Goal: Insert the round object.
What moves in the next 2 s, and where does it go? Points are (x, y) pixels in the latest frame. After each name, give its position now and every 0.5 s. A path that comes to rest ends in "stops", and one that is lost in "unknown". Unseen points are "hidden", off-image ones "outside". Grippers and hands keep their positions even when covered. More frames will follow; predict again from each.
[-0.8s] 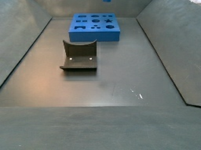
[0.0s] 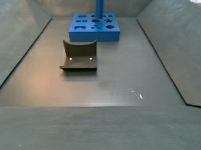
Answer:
blue cylindrical peg: (99, 9) (97, 10) (97, 11) stops

